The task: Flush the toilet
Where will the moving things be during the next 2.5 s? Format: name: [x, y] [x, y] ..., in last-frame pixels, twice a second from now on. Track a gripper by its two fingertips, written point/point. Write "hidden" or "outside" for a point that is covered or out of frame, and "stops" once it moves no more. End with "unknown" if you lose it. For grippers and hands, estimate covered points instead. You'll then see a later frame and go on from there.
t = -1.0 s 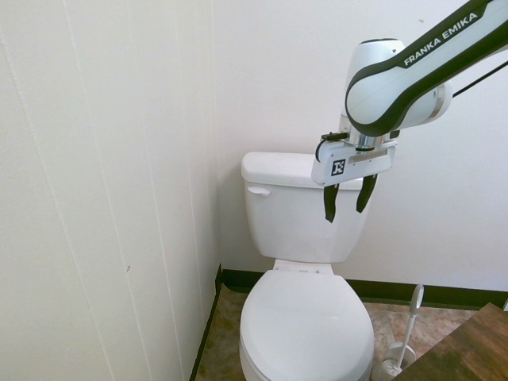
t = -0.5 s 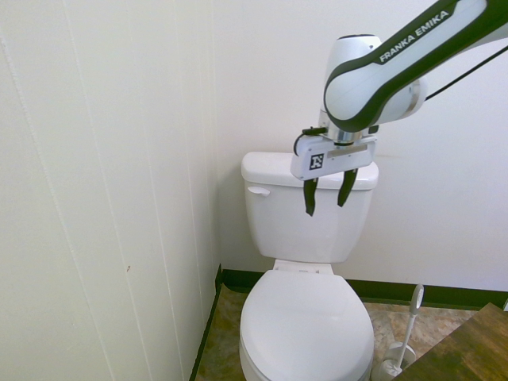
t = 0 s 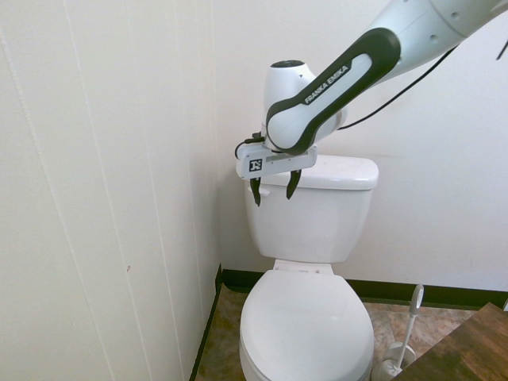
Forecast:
robot gripper: [258, 206]/[288, 198] [243, 195]/[270, 190] [248, 189]/[263, 187] [251, 190]/[261, 189] [254, 192]/[259, 192] [256, 194]/[258, 194]

